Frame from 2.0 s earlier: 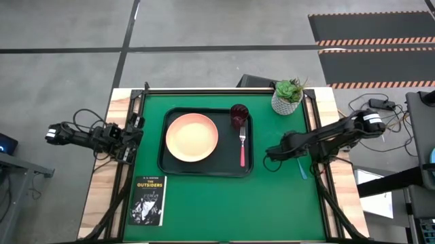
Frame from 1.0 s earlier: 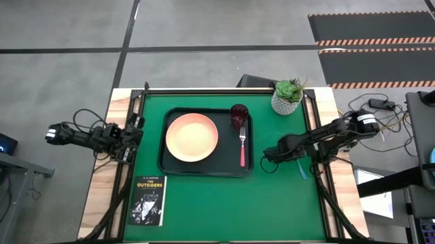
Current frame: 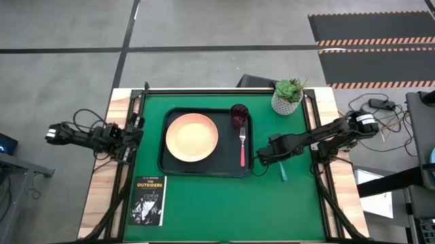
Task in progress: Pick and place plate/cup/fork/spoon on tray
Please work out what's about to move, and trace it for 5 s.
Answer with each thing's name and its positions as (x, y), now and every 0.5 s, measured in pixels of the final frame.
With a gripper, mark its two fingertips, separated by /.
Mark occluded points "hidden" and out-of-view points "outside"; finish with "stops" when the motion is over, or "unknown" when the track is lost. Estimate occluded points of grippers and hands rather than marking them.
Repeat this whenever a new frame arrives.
spoon with blue handle: (279, 160) (251, 153) (236, 151) (231, 151) (230, 152) (231, 151) (231, 145) (231, 146) (228, 146) stops
robot's right gripper: (277, 156)/(277, 156) (248, 150)/(249, 150) (233, 144)/(233, 144) (228, 141)/(228, 141) (227, 144)/(227, 144) (230, 149)/(230, 149) (230, 141)/(230, 141) (230, 143)/(230, 143) (228, 142)/(229, 142) (226, 144)/(230, 144) (225, 146)/(229, 144)

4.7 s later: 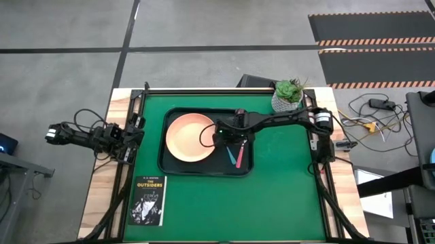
robot's right gripper: (225, 144)/(230, 143) (226, 149)/(229, 146) (227, 138)/(229, 133) (233, 131)/(236, 125) (235, 126)/(238, 121) (237, 120)/(238, 119) (238, 112)/(238, 112) (235, 116)/(235, 116) (230, 142)/(230, 142) (233, 129)/(233, 129) (234, 122)/(234, 122)

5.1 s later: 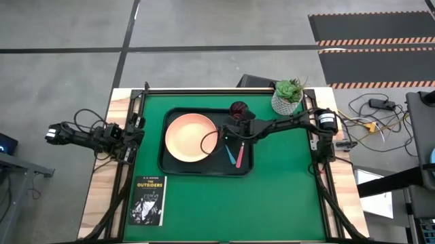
robot's right gripper: (233, 124)/(233, 124) (226, 147)/(226, 147) (225, 150)/(225, 150) (221, 145)/(221, 145) (219, 138)/(219, 138) (222, 139)/(222, 139) (220, 142)/(221, 140) (222, 144)/(226, 141) (224, 142)/(225, 141) (224, 142)/(224, 142) (223, 145)/(223, 145)

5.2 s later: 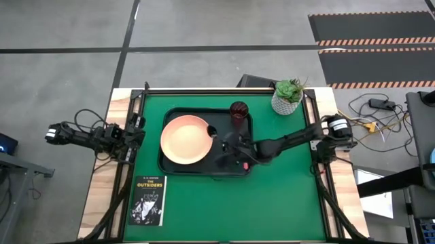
spoon with blue handle: (224, 141) (222, 143) (230, 150) (227, 155) (226, 157) (225, 157) (224, 157) (221, 157) (217, 157) stops
robot's left gripper: (144, 133)/(144, 133) (173, 143)/(173, 143) (199, 152)/(199, 153) (217, 152)/(216, 160) (223, 151)/(222, 160) (227, 156)/(227, 157) (227, 157)/(227, 157) (219, 155)/(219, 155) stops
robot's right gripper: (219, 141)/(220, 141) (216, 141)/(216, 141) (225, 146)/(225, 146) (223, 151)/(223, 151) (221, 150)/(221, 150) (219, 150)/(219, 150) (219, 149)/(220, 149) (218, 153)/(221, 147) (214, 156)/(217, 149) (211, 153)/(213, 148) (212, 151)/(212, 151)

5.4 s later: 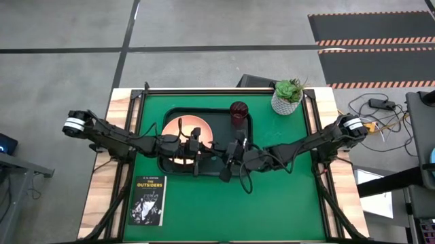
spoon with blue handle: (215, 155) (218, 151) (222, 140) (224, 138) (223, 142) (221, 144) (220, 148) stops
robot's left gripper: (218, 154)/(218, 154) (218, 151)/(218, 157) (208, 149)/(208, 157) (196, 145)/(195, 153) stops
robot's right gripper: (212, 149)/(212, 148) (212, 148)/(212, 148) (219, 140)/(219, 140) (223, 139)/(223, 139) (221, 143)/(221, 143) (220, 143)/(220, 143) (220, 143)/(222, 142) (221, 145)/(222, 144) (224, 148)/(226, 146) (226, 147)/(228, 145) (227, 148)/(230, 144)

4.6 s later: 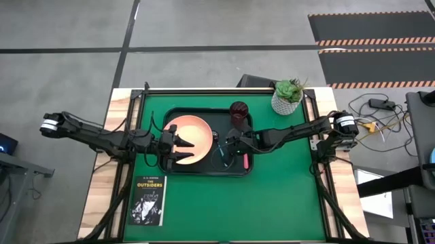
spoon with blue handle: (220, 148) (220, 148) (220, 148) (221, 148) (222, 147) (226, 146) (232, 149) (226, 161) (215, 172) (208, 175) (203, 178)
robot's left gripper: (193, 146)/(192, 153) (193, 146)/(192, 154) (193, 146)/(192, 153) (193, 146)/(192, 153) (193, 146)/(192, 153) (193, 146)/(192, 153) (193, 145)/(192, 153) (194, 145)/(193, 153) (195, 159)/(192, 168) (203, 167)/(200, 176) (202, 175)/(201, 176)
robot's right gripper: (226, 147)/(228, 145) (226, 148)/(229, 144) (227, 148)/(230, 145) (216, 147)/(219, 144) (219, 146)/(220, 144) (223, 143)/(223, 143) (228, 148)/(229, 148) (218, 161)/(219, 161) (220, 173)/(220, 173) (209, 180)/(209, 180) (207, 180)/(207, 180)

